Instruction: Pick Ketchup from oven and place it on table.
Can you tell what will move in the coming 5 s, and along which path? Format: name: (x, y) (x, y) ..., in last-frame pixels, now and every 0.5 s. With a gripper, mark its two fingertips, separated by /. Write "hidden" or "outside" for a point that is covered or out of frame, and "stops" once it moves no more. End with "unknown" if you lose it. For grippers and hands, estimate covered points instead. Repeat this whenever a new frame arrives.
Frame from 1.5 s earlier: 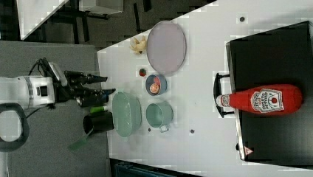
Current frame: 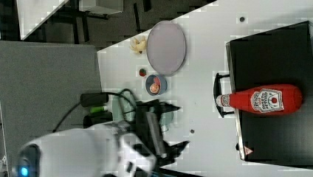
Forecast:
red ketchup bottle: (263, 100) (263, 100) (263, 100) (263, 100) (227, 94) (189, 87) (151, 81) (99, 76) (134, 91) (166, 101) (182, 103)
black robot gripper: (180, 108)/(189, 142) (207, 100)/(213, 133) (233, 92)/(237, 124) (259, 84)/(261, 115) (224, 79)/(228, 108) (186, 74)/(194, 101) (149, 68)/(159, 94) (95, 70)/(111, 83) (134, 85)/(145, 97) (165, 95)/(173, 108) (178, 95)/(185, 110)

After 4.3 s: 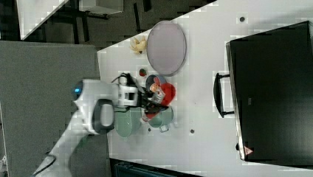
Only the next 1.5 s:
red ketchup bottle: (159, 101) (176, 103) (189, 104) (189, 104)
black robot gripper: (161, 94)/(169, 107) (173, 95)/(180, 110) (169, 93)/(177, 110) (115, 83)/(127, 101)

